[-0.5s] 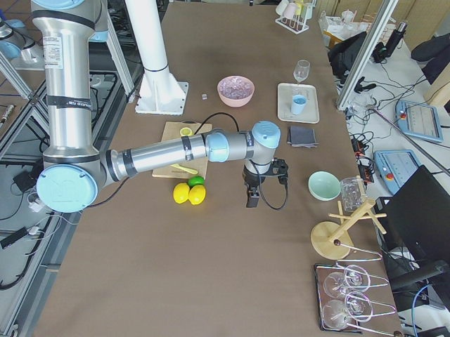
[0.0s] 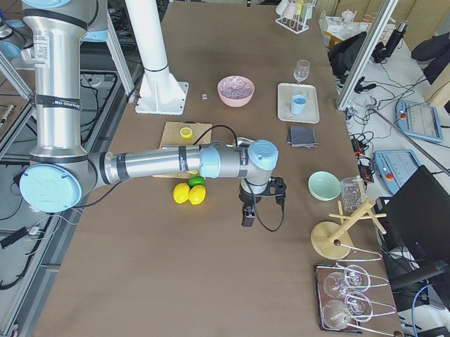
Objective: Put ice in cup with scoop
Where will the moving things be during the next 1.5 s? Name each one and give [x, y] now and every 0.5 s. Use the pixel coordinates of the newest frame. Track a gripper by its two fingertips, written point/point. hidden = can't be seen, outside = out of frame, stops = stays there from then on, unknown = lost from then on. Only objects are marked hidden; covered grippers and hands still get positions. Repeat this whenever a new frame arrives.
robot's right gripper: [243, 201]/[244, 223] [242, 217]/[242, 241] [241, 222]/[242, 247] [241, 222]/[242, 247]

